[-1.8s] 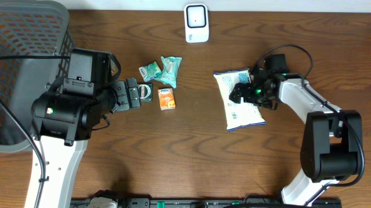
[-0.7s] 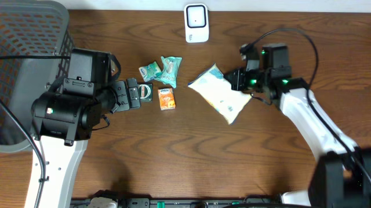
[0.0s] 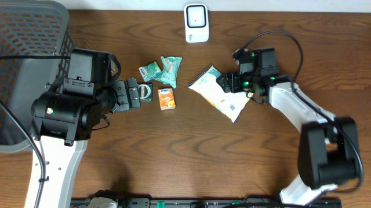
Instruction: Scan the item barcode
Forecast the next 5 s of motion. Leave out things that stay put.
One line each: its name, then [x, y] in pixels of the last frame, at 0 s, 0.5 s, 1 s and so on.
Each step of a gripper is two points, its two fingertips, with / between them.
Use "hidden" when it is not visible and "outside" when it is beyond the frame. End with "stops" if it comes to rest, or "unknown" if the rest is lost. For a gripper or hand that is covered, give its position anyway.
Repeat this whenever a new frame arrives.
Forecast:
white and yellow snack bag: [221, 94] [222, 80] [223, 67] [223, 54] [213, 48] [211, 46] [211, 46] [211, 46] [214, 55] [219, 69] [224, 82]
robot's right gripper: [217, 81]/[232, 79] [217, 89]/[217, 89] [218, 73]/[218, 73] [224, 45]/[224, 45] [213, 38]/[213, 38] [214, 35]/[214, 35] [214, 35]/[214, 35] [214, 35]/[214, 35] [213, 36]/[213, 36] [216, 73]/[216, 73] [222, 76]/[237, 78]

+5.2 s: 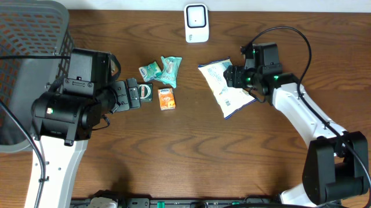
white and yellow snack bag: [227, 88] [227, 88] [227, 88] [225, 82] [222, 72] [219, 60] [216, 45] [218, 47] [234, 58] [265, 94] [271, 103]
robot's right gripper: [224, 74]/[242, 74] [224, 71]/[249, 69] [232, 69]/[258, 65] [219, 85]/[239, 83] [224, 88]/[224, 88] [221, 56]/[221, 56] [220, 49]/[220, 49] [217, 48]/[217, 48] [231, 60]/[231, 60] [264, 63]/[264, 63] [260, 75]/[260, 75]

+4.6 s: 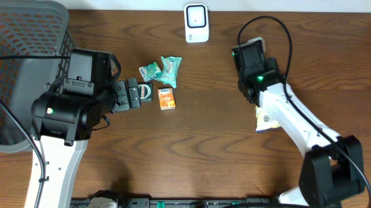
white and yellow snack bag: [271, 103] [271, 103] [271, 103] [273, 103] [279, 102] [238, 99] [246, 106] [259, 101] [220, 94] [220, 101] [234, 104]
robot's right gripper: [267, 66]/[267, 66] [257, 76]/[258, 75] [243, 87]/[260, 78] [257, 96]/[276, 87] [272, 92]/[272, 92] [219, 77]/[219, 77] [238, 87]/[238, 87] [270, 75]/[270, 75] [209, 78]/[209, 78] [238, 79]/[242, 81] [245, 82]/[258, 84]

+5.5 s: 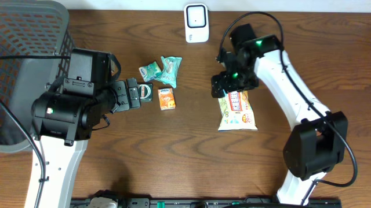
white and yellow snack bag: [235, 104] [235, 104] [235, 104] [232, 93] [226, 75] [216, 65] [210, 49] [206, 12] [197, 15] [197, 16] [241, 20]
robot's right gripper: [214, 95]/[237, 90] [218, 104]/[241, 99] [221, 101]/[245, 96] [231, 106]/[237, 105] [224, 75]/[224, 75] [212, 68]/[212, 68] [209, 52]/[209, 52] [204, 10]/[205, 10] [199, 14]/[199, 14] [198, 13]/[198, 13] [208, 8]/[208, 8]

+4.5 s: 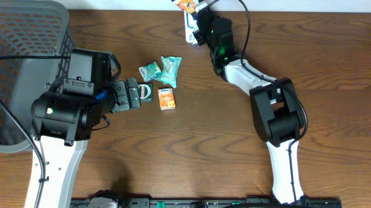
white and yellow snack bag: [197, 16] [241, 20] [286, 24] [323, 43] [334, 56] stops
light teal pouch: [169, 71] [169, 71] [169, 71] [169, 71] [169, 71] [169, 71] [169, 71] [169, 71] [169, 71] [170, 71] [177, 73]
robot's right gripper: [198, 13]/[198, 13] [208, 8]/[208, 8] [252, 2]/[252, 1] [322, 51]/[341, 51] [310, 24]/[343, 22] [223, 41]/[243, 35] [180, 65]/[203, 54] [175, 62]/[197, 55] [167, 54]/[190, 49] [169, 67]/[182, 65] [180, 70]/[193, 70]

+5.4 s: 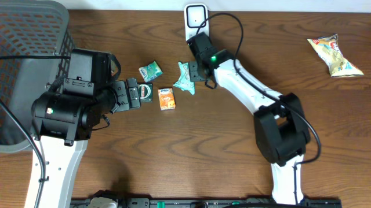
light teal pouch: [186, 78] [186, 78] [186, 78] [186, 78] [187, 78] [192, 76] [193, 71] [192, 74] [194, 81] [195, 82] [198, 85]
robot's right gripper: [194, 72]/[208, 71] [194, 69]/[211, 66] [189, 65]/[200, 66] [188, 74]/[197, 75] [188, 75]/[191, 76] [196, 75]/[198, 75] [190, 68]/[190, 69] [191, 76]/[191, 77] [193, 82]/[193, 83] [192, 80]/[192, 81] [197, 82]/[198, 83]

